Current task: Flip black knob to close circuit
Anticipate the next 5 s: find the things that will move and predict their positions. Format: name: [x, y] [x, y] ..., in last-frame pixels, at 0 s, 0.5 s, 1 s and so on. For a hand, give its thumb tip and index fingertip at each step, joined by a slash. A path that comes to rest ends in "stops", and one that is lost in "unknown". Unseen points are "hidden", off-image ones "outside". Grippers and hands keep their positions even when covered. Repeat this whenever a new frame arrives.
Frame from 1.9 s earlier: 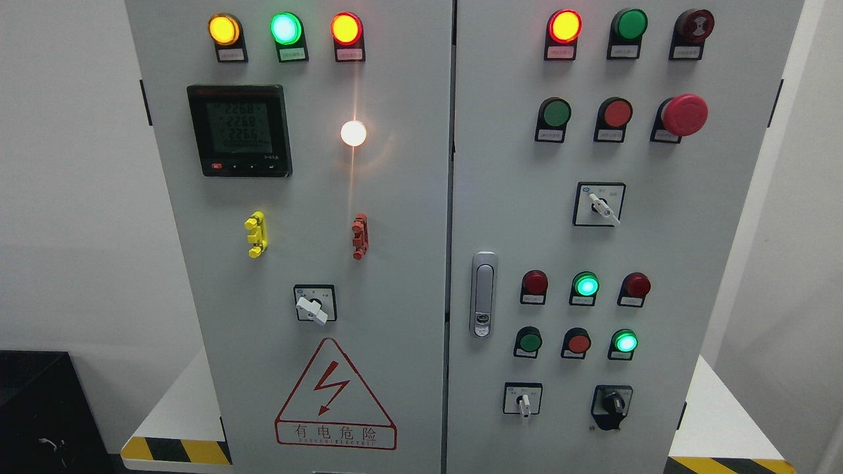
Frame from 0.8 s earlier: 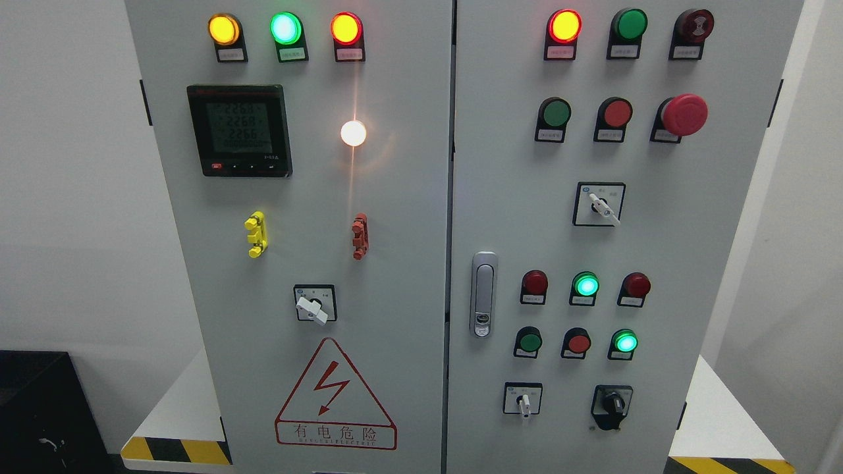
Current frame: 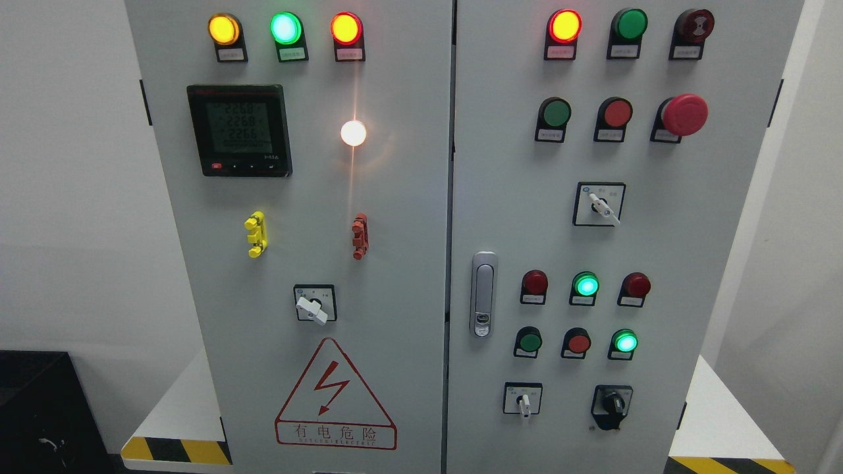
five-fingered robot hand: outside outside outside outside outside outside outside outside [581, 463]/[632, 460] [588, 447]/[640, 445] [595, 430]/[647, 430]

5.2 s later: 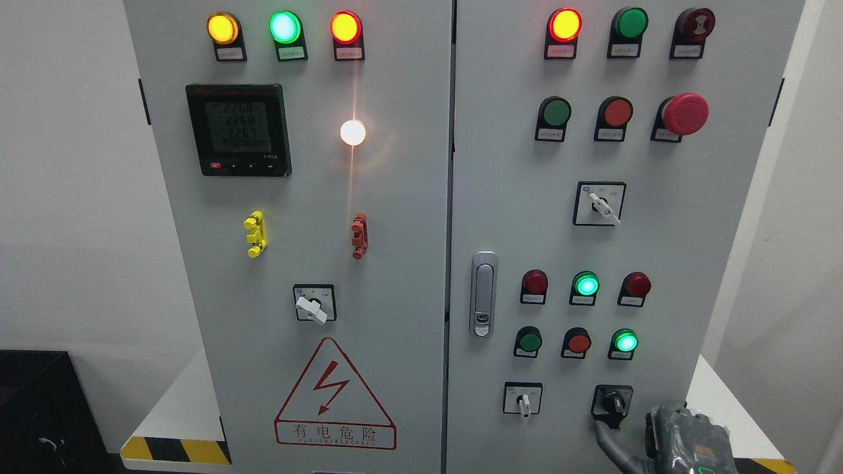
five-fingered robot hand: [598, 423]/[651, 424] [599, 420]/[652, 422] [600, 419]/[653, 420] [601, 420]/[653, 421] [601, 420]/[655, 421] [602, 420]/[659, 421] [605, 420]/[662, 421] [608, 421]/[665, 421] stops

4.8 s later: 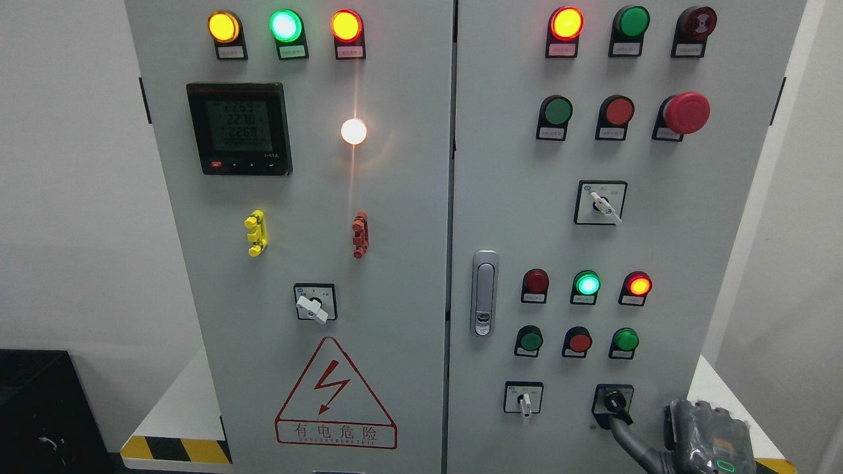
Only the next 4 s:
five-fingered robot hand: [613, 420]/[669, 419] [613, 419]/[669, 419] [613, 419]/[669, 417] [607, 415]/[664, 415] [598, 414]/[653, 416] [585, 430]/[639, 428] [586, 452]/[638, 446] [598, 459]/[634, 448] [610, 467]/[630, 451]

